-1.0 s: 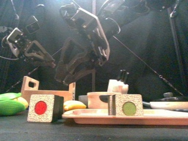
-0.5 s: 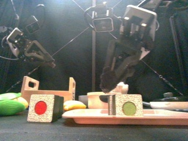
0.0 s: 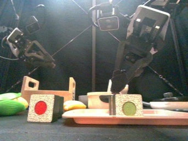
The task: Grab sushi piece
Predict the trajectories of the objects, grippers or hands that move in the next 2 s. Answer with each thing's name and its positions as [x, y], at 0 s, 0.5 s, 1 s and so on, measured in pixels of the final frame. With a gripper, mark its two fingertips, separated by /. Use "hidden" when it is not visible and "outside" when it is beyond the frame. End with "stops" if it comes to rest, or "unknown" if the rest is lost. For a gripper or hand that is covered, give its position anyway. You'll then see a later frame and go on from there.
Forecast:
toy sushi roll piece: [120, 106] [120, 106] [120, 107] [120, 110] [120, 110]
right gripper: [114, 95]/[112, 92] [115, 96]/[114, 93] [118, 99]/[116, 96] [118, 93]/[115, 91] [119, 94]/[116, 91]

